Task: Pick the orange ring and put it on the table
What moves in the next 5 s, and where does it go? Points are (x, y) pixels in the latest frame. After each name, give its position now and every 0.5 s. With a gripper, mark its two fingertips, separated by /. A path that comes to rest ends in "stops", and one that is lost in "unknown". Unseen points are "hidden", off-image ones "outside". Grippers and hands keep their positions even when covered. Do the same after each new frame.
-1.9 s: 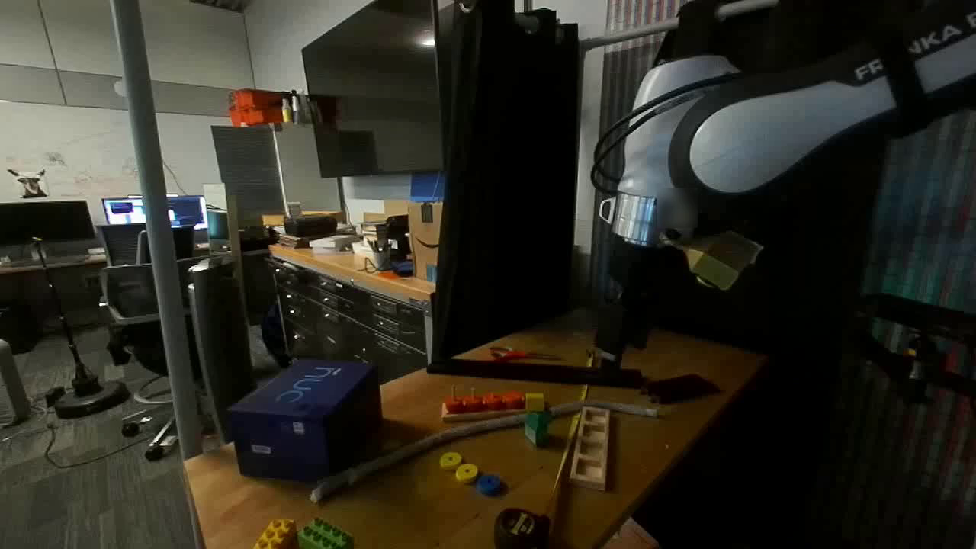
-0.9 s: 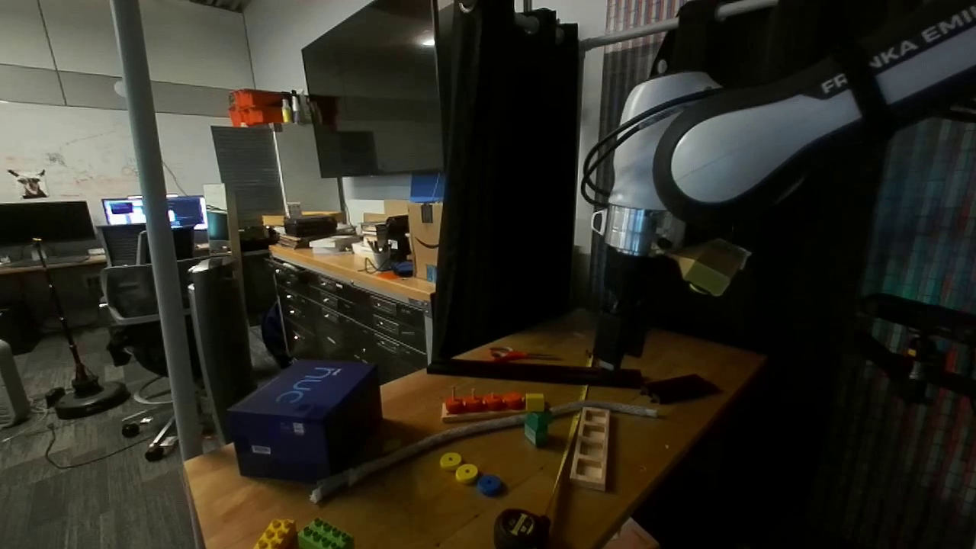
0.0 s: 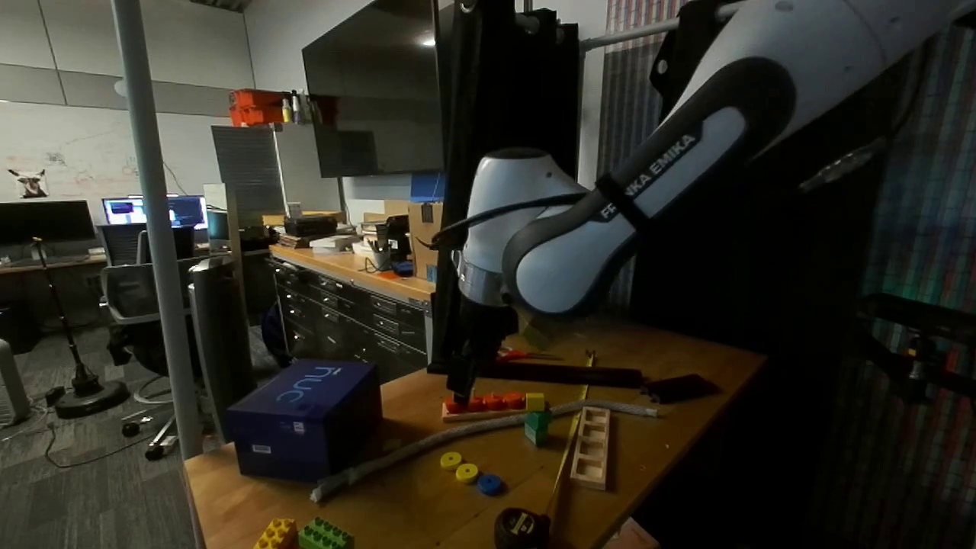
gripper: (485, 365)/(461, 400) (484, 400)/(474, 435) (490, 385)/(488, 418) (489, 366)/(488, 397) (511, 375)/(506, 396) (502, 376)/(494, 390) (495, 377)/(487, 392) (492, 396)/(484, 414) (492, 397)/(484, 416) (491, 388)/(483, 407) (496, 383)/(489, 403)

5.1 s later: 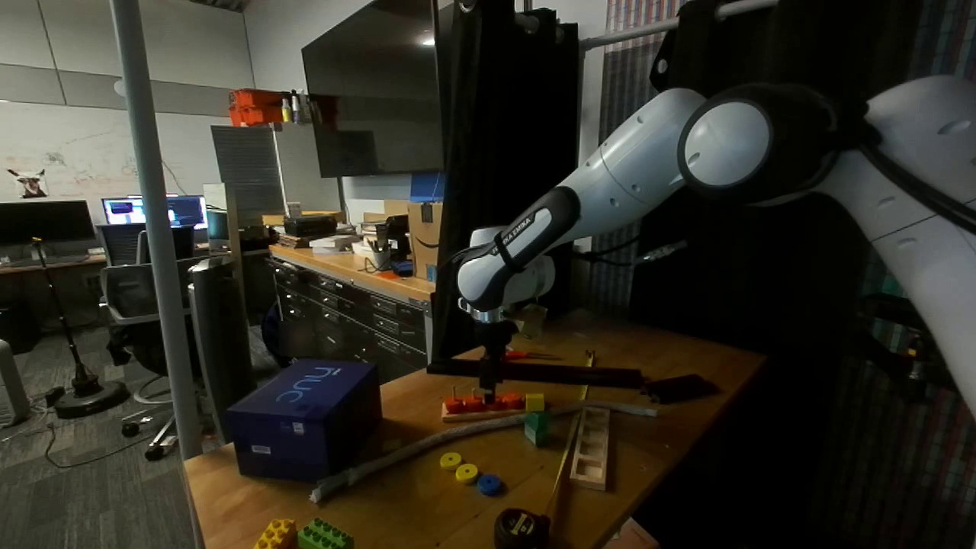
orange ring: (493, 398) (493, 398) (493, 395) (495, 392) (497, 389) (501, 405) (508, 429) (515, 449) (522, 469) (525, 477) (525, 477)
gripper: (498, 383)/(491, 402) (500, 391)/(496, 403) (500, 393)/(497, 402) (497, 381)/(494, 390) (499, 379)/(496, 388) (507, 401)/(502, 411) (518, 433)/(511, 443) (523, 462)/(515, 476) (531, 466)/(521, 484) (534, 446)/(515, 480) (538, 364)/(511, 392)

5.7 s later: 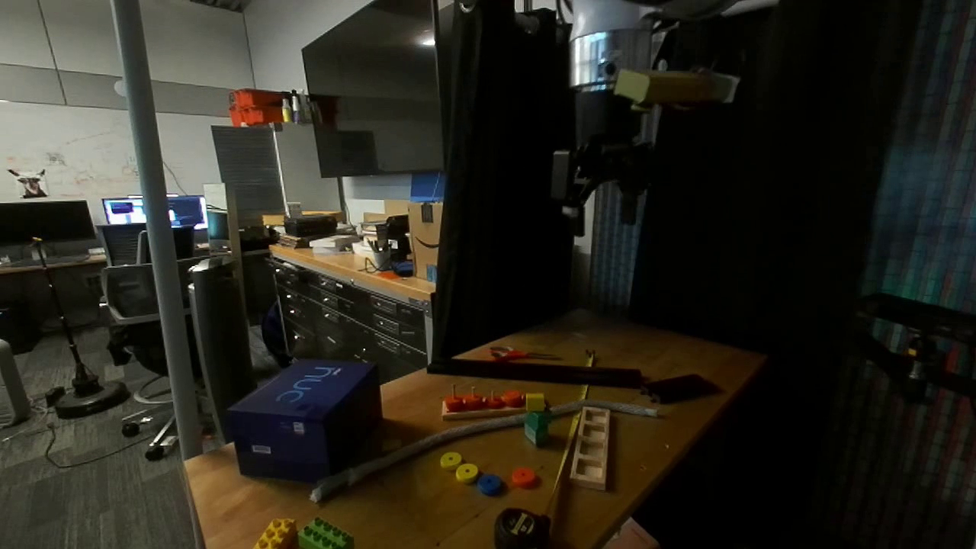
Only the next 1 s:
gripper: (625, 223)/(578, 235) (714, 200)/(677, 202) (779, 223)/(760, 223)

